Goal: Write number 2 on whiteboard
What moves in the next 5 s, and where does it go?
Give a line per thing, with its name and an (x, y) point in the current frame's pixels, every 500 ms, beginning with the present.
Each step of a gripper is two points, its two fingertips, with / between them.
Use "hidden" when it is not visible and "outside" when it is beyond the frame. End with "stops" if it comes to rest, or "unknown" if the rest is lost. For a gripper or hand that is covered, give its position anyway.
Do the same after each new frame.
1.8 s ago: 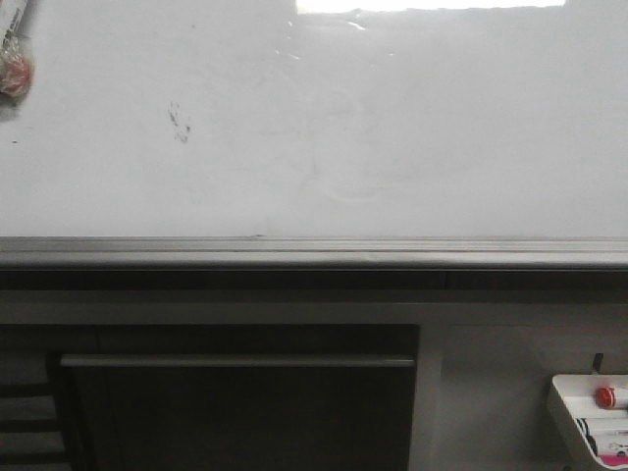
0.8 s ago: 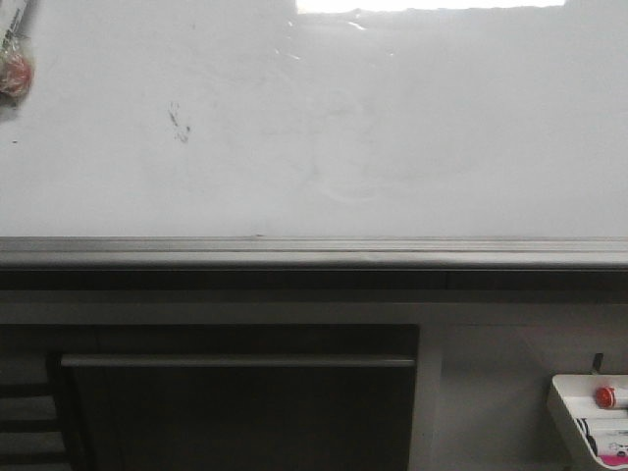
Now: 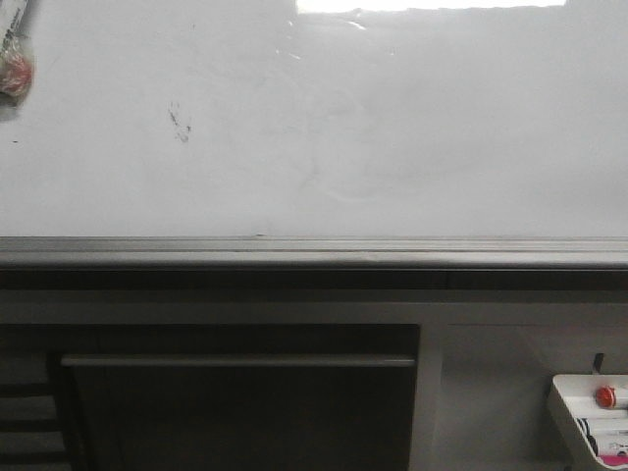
whiteboard marker with taped red magnet: (12, 51) (12, 51) (12, 51) (12, 51) (12, 51) (13, 51) hidden (16, 18) (164, 106) (233, 124) (243, 120)
left gripper: outside outside outside outside outside (21, 117)/(9, 34) outside outside (129, 234)/(129, 157) (170, 219)/(169, 148) (185, 212)/(183, 142)
right gripper: outside outside outside outside outside outside outside outside outside (298, 78)/(329, 64) (277, 95)/(307, 81)

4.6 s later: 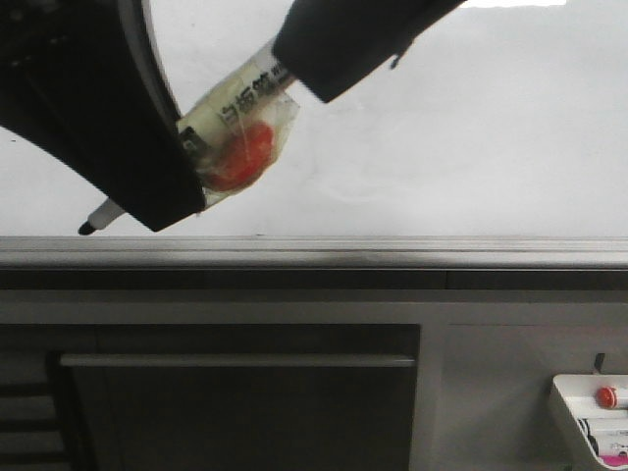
whiteboard marker with taped red magnet: (240, 123) (244, 120) (249, 116) (259, 110) (265, 109) (286, 88) (356, 13) (422, 29) (428, 24) (323, 18) (332, 48)
left gripper: (181, 216)/(179, 145) (187, 211)/(184, 141) (194, 205)/(191, 136) (206, 195)/(201, 128) (206, 184)/(204, 113) (208, 167)/(208, 90) outside outside outside outside outside
right gripper: (298, 78)/(329, 64) (272, 99)/(301, 86) (252, 116)/(281, 103) (262, 114)/(290, 100) (273, 109)/(298, 97) (282, 108)/(306, 95) outside outside outside (314, 3)/(341, 17) (339, 28)/(368, 41)

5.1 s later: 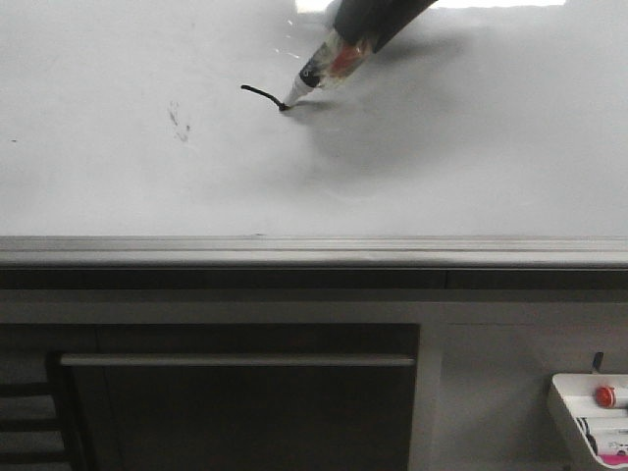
whiteboard marker with taped red magnet: (339, 55) (296, 120) (339, 122) hidden (148, 9) (144, 10) (143, 10) (137, 12) (140, 11) (49, 24) (11, 38)
left gripper: outside outside outside outside (86, 35)/(118, 10) (195, 35)/(193, 3) (240, 30)/(225, 0) (236, 32)/(221, 0) (147, 67)/(137, 19) (47, 75)/(35, 33) outside
right gripper: (345, 34)/(375, 47) (302, 101)/(334, 111) (347, 100)/(380, 109) outside outside outside outside outside outside outside outside

